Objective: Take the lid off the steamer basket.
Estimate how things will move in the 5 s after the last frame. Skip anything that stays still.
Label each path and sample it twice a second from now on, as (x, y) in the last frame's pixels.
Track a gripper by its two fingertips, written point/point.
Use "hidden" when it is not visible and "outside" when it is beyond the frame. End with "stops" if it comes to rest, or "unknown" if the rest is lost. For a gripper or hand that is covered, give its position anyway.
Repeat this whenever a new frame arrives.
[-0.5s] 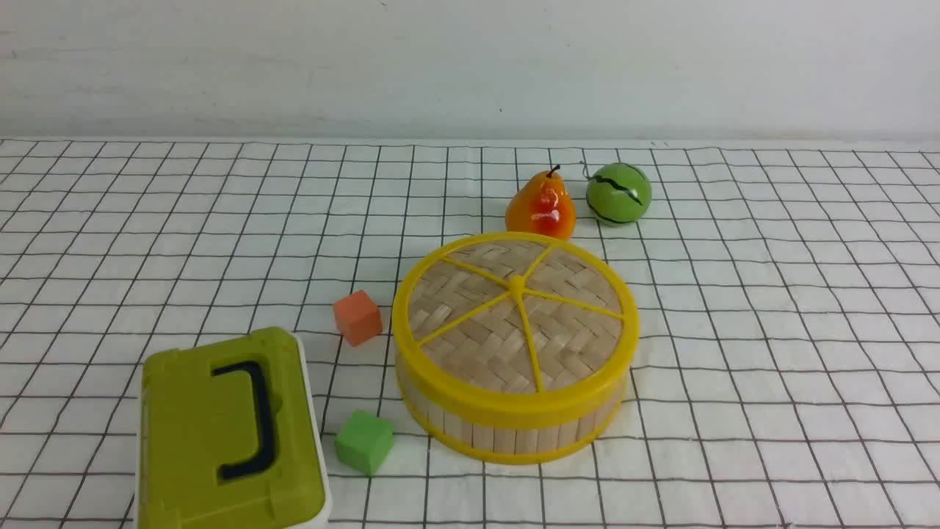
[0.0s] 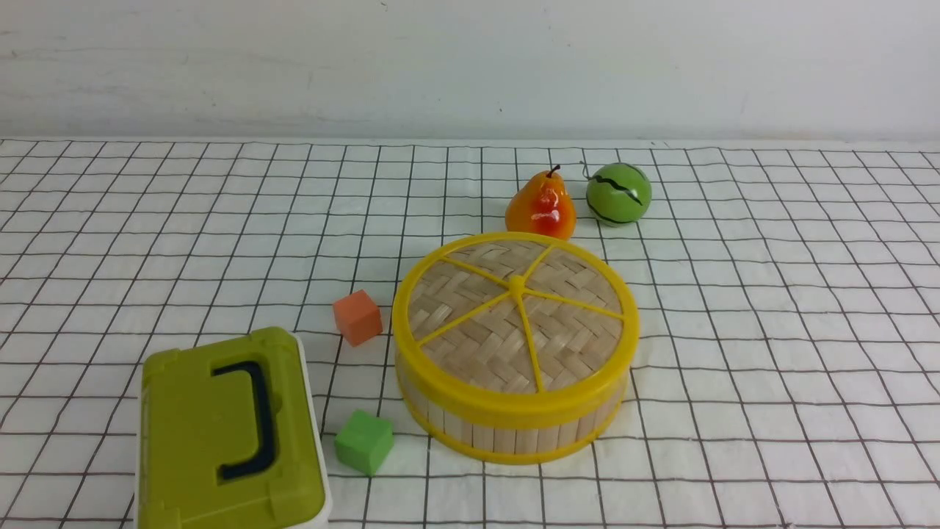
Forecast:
woven steamer lid with yellow rim: (515, 323) (515, 323) (515, 323) (515, 323) (515, 323) (515, 323) (515, 323) (515, 323) (515, 323) (515, 323) (637, 169)
robot's right gripper: outside outside outside outside outside outside (692, 261)/(694, 259) (520, 245)/(562, 228) (471, 277)/(508, 259) (485, 275)/(497, 270) (596, 116)/(610, 112)

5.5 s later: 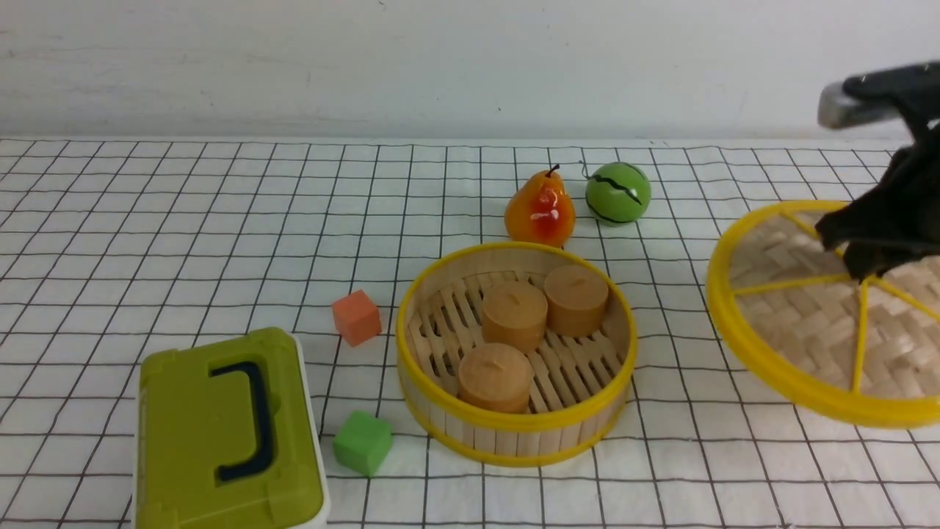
woven steamer lid with yellow rim: (850, 313) (794, 365) (789, 373) stops
robot's right gripper: (831, 242)/(846, 241) (771, 314)/(784, 314) (772, 255)/(813, 257) outside outside outside outside outside stops

